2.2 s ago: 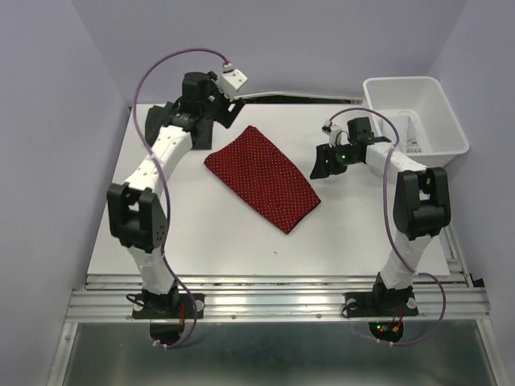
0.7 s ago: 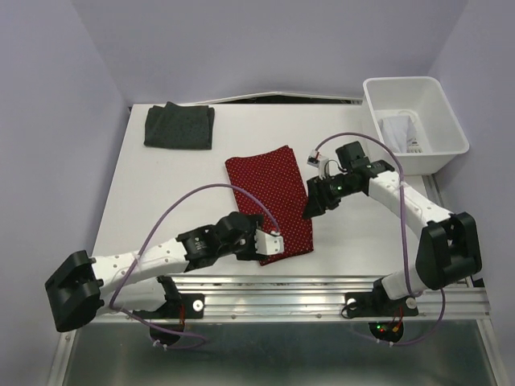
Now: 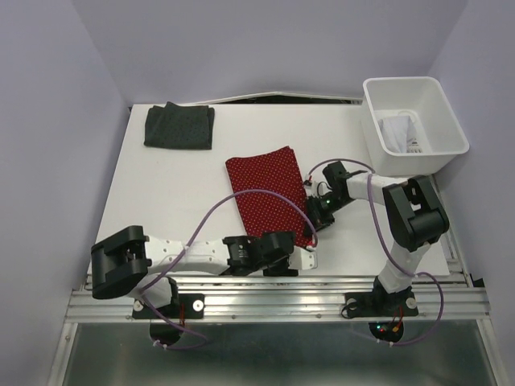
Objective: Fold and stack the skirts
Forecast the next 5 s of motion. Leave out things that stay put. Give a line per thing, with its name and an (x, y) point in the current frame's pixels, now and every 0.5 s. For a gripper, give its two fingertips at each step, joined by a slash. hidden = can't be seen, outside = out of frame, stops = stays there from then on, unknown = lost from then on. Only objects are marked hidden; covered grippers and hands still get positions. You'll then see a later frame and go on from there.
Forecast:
red polka-dot skirt: (271, 202) (268, 203) (259, 190) (250, 188) (244, 207) (242, 211) (239, 203) (237, 195) stops
robot's left gripper: (280, 240)/(281, 262) (276, 251)/(276, 266) (242, 241)/(242, 241) (187, 186)/(195, 210) (197, 182)/(209, 191) (201, 204)/(212, 209) (202, 171)/(214, 178) (203, 154)/(217, 163) (198, 183)/(213, 190) (196, 182)/(212, 189) (194, 183)/(210, 189)
robot's right gripper: (303, 235)/(304, 235) (296, 237)/(298, 237) (285, 174)/(291, 173) (279, 170)/(283, 169) (275, 219)/(280, 217) (263, 183)/(270, 180) (279, 202)/(286, 199) (268, 198)/(273, 194) (278, 222)/(284, 215) (276, 232)/(281, 222) (279, 234)/(283, 225)

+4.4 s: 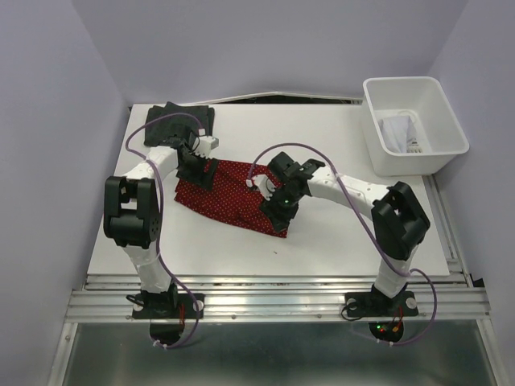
robot's left gripper: (196, 182)/(212, 189) (194, 182)/(210, 189) (193, 185)/(209, 191) (190, 187)/(206, 192) (188, 179)/(207, 187) (166, 186)/(178, 184) (172, 193)/(183, 189) (149, 173)/(167, 168) (139, 160)/(158, 158) (140, 165)/(160, 162) (144, 179)/(163, 173)
robot's right gripper: (276, 231)/(281, 222) (279, 234)/(283, 225) (278, 232)/(278, 231) (284, 231)/(284, 231) (275, 224)/(280, 214) (265, 211)/(270, 204) (249, 195)/(255, 189) (192, 221)/(197, 212) (192, 217)/(198, 208) (191, 213)/(197, 201) (195, 211)/(200, 201)

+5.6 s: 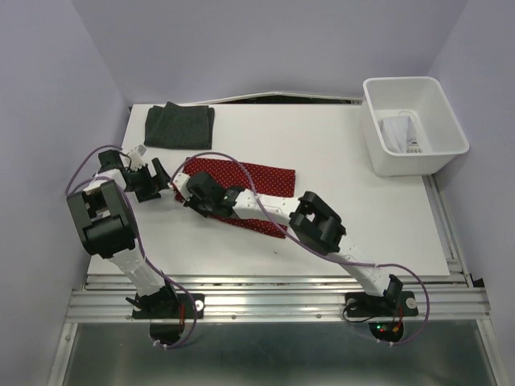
red polka-dot skirt: (237, 195) (240, 195) (241, 195) (241, 195) (241, 194) (247, 192) (252, 195) (255, 199) (259, 201) stops
robot's left gripper: (161, 194)/(177, 185) (171, 189)/(185, 178) (179, 182)/(189, 170) (189, 177)/(193, 173) (190, 174)/(190, 174) (208, 158)/(208, 158) (228, 165)/(228, 165) (250, 179)/(250, 179) (255, 182)/(255, 182) (258, 180)/(258, 180) (277, 183)/(277, 183)
robot's right gripper: (198, 204)/(198, 204) (199, 196)/(199, 196) (197, 195)/(197, 195) (199, 198)/(199, 198) (207, 184)/(218, 174) (271, 186)/(276, 184) (280, 199)/(283, 199) (281, 196)/(283, 196) (292, 200)/(295, 200) (293, 205)/(294, 205) (291, 205)/(293, 206)

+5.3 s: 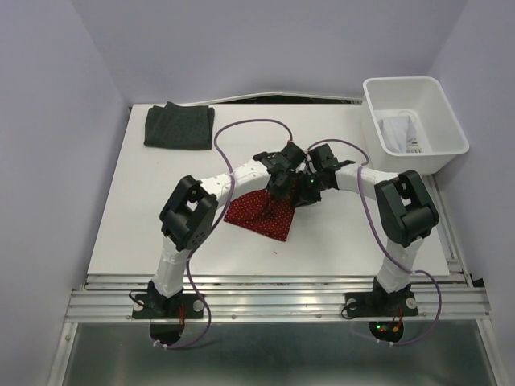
robot's left gripper: (281, 196)/(281, 196) (284, 199)/(284, 199) (284, 200)/(284, 200) (284, 201)/(291, 204) (285, 196)/(299, 203) (278, 190)/(288, 197) (242, 177)/(246, 178) (249, 195)/(250, 195) (249, 197)/(249, 197) (244, 203)/(244, 203) (254, 195)/(255, 195)
robot's right gripper: (291, 206)/(293, 206) (290, 206)/(292, 206) (290, 206)/(292, 206) (290, 206)/(292, 206) (290, 206)/(292, 206) (291, 196)/(297, 197) (279, 185)/(288, 181) (263, 199)/(272, 192) (273, 188)/(273, 188) (292, 173)/(292, 173) (288, 175)/(299, 168)

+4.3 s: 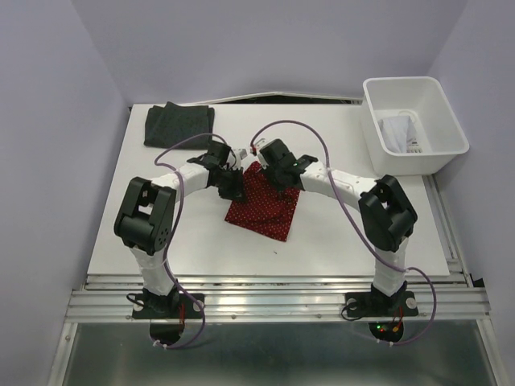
red polka-dot skirt: (264, 202) (271, 197) (271, 197) (271, 197) (274, 198) (275, 199) (273, 199) (273, 199) (273, 197) (273, 194) (277, 192)
robot's left gripper: (246, 201)/(246, 201) (245, 203)/(246, 203) (266, 187)/(266, 187) (281, 203)/(281, 203) (289, 216)/(289, 216) (293, 219)/(293, 219) (263, 155)/(282, 165) (253, 129)/(267, 143) (267, 141)/(277, 149) (271, 156)/(276, 163) (258, 174)/(258, 174)
robot's right gripper: (280, 181)/(280, 181) (290, 178)/(298, 172) (286, 161)/(294, 157) (281, 187)/(285, 186) (290, 187)/(293, 186) (280, 169)/(287, 167) (285, 137)/(304, 134) (274, 221)/(284, 213) (276, 241)/(283, 228) (289, 223)/(291, 220) (329, 200)/(336, 186)

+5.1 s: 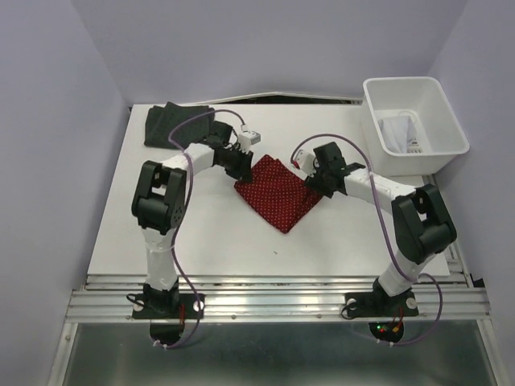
red polka-dot skirt: (278, 192) (273, 196) (273, 196) (273, 197) (273, 199) (270, 195) (270, 195) (270, 195) (268, 193) (268, 189) (268, 186)
robot's left gripper: (251, 180)/(252, 181) (226, 166)/(245, 169) (227, 165)/(234, 166) (243, 179)/(245, 180) (241, 203)/(243, 203) (184, 156)/(205, 156) (181, 197)/(198, 185) (193, 201)/(209, 190) (219, 209)/(234, 200) (226, 201)/(243, 192) (238, 193)/(254, 186)
robot's right gripper: (326, 187)/(335, 170) (295, 147)/(309, 135) (279, 188)/(289, 181) (298, 196)/(308, 190) (299, 182)/(307, 177) (273, 154)/(286, 146) (232, 195)/(245, 186) (242, 194)/(245, 192) (242, 183)/(242, 183) (240, 180)/(240, 180) (242, 170)/(242, 170)

